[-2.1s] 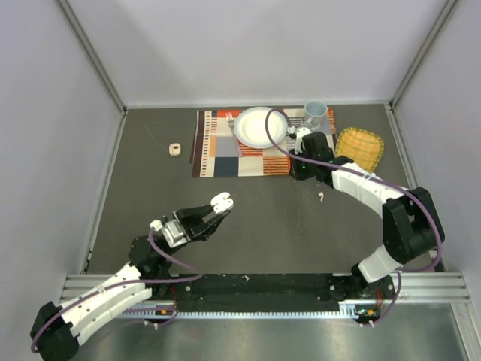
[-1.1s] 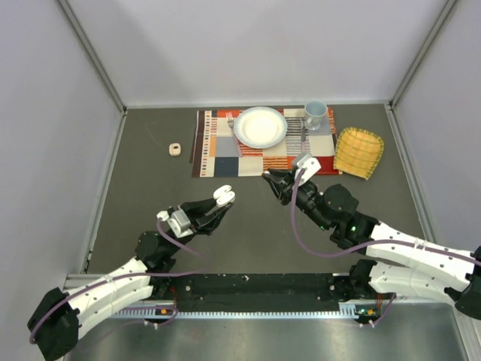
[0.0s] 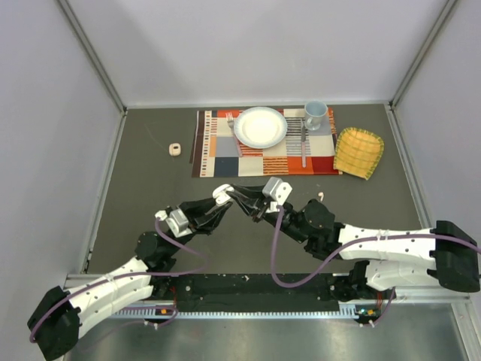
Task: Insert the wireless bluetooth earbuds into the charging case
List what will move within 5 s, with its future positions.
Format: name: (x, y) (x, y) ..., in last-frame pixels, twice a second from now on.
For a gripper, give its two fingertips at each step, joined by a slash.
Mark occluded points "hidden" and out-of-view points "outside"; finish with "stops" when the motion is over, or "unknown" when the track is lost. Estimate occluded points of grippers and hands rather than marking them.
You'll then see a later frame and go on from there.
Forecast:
white charging case: (222, 194) (222, 195) (223, 196) (224, 196) (224, 196) (219, 195) (210, 192) (200, 191) stops
robot's left gripper: (227, 195)/(231, 201) (227, 196)/(231, 202) (227, 196)/(232, 203) (228, 196)/(232, 203) (228, 197)/(233, 203) (226, 196)/(231, 202) (218, 194)/(223, 200) (204, 191)/(209, 196) (199, 192)/(205, 196) stops
robot's right gripper: (228, 189)/(230, 186) (224, 193)/(226, 190) (227, 193)/(229, 189) (229, 194)/(231, 191) (225, 201)/(235, 186) (244, 184)/(269, 158) (263, 167)/(287, 163) (247, 182)/(267, 188) (222, 187)/(237, 195) (206, 194)/(218, 202) (199, 205)/(208, 212)

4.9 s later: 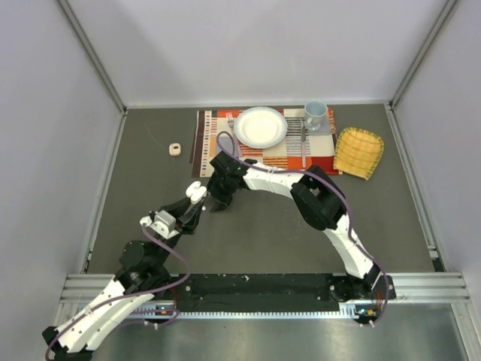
white earbud: (204, 208) (204, 208) (203, 208) (202, 208) (202, 209) (218, 210) (237, 213) (247, 215) (252, 215) (252, 215) hidden
robot's right gripper: (200, 204)/(210, 211) (199, 206)/(207, 212) (200, 206)/(205, 210) (201, 207)/(205, 210) (202, 208)/(205, 210) (219, 207)/(221, 209) (245, 211)/(248, 212) (248, 210)/(254, 212) (249, 206)/(261, 207) (250, 208)/(261, 204) (246, 213)/(255, 208)

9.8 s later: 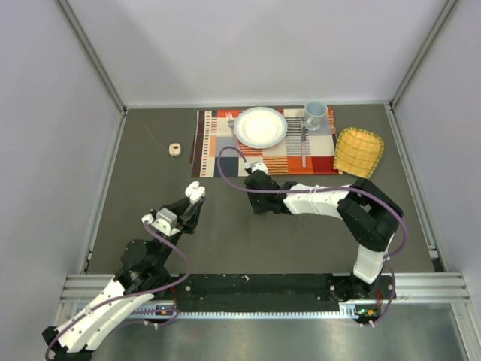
white charging case: (195, 192) (195, 192) (195, 192) (194, 191) (199, 191) (207, 193) stops
white earbud: hidden hidden hidden hidden hidden (226, 186) (208, 194) (203, 196) stops
robot's left gripper: (197, 193)/(203, 196) (197, 193)/(203, 196) (196, 193)/(203, 196) (196, 193)/(203, 196) (201, 191)/(207, 195) (210, 193)/(216, 198) stops
robot's right gripper: (253, 208)/(259, 206) (252, 208)/(258, 206) (255, 207)/(257, 206) (253, 199)/(256, 198) (251, 173)/(253, 173) (225, 186)/(226, 184) (209, 193)/(210, 190) (204, 196)/(205, 194) stops

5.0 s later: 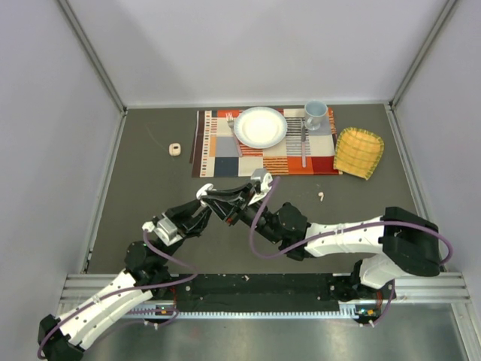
white charging case: (205, 193) (205, 193) (205, 193) (205, 192) (203, 192) (202, 192) (210, 196) (226, 201) (240, 201) (245, 195) (250, 190)
robot's left gripper: (210, 194)/(216, 200) (208, 193)/(214, 199) (209, 194)/(214, 199) (208, 193)/(214, 198) (206, 192)/(211, 198) (205, 193)/(211, 198) (211, 196)/(216, 201) (227, 203)/(232, 209) (245, 205)/(247, 212) (249, 204)/(251, 211) (248, 201)/(251, 207)
robot's right gripper: (204, 195)/(205, 193) (203, 195)/(205, 193) (204, 196)/(206, 193) (200, 200)/(208, 191) (203, 194)/(215, 182) (211, 182)/(233, 167) (241, 163)/(264, 161) (244, 158)/(264, 161) (240, 167)/(259, 167) (237, 188)/(257, 186) (244, 188)/(265, 188)

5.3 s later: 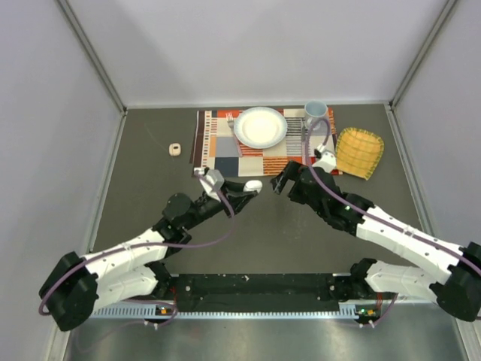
white charging case: (253, 187) (264, 193) (268, 196) (263, 194) (266, 194) stops
robot's left gripper: (253, 186)/(256, 191) (265, 191)/(268, 192) (269, 198)/(272, 197) (264, 194)/(267, 192) (262, 191)/(272, 183) (248, 195)/(261, 188) (198, 161)/(220, 153) (169, 154)/(192, 147) (166, 143)/(180, 140) (168, 151)/(182, 148) (168, 149)/(177, 147)
robot's right gripper: (272, 180)/(296, 188) (297, 175)/(318, 188) (298, 175)/(319, 188) (299, 174)/(320, 187) (297, 176)/(319, 188) stops

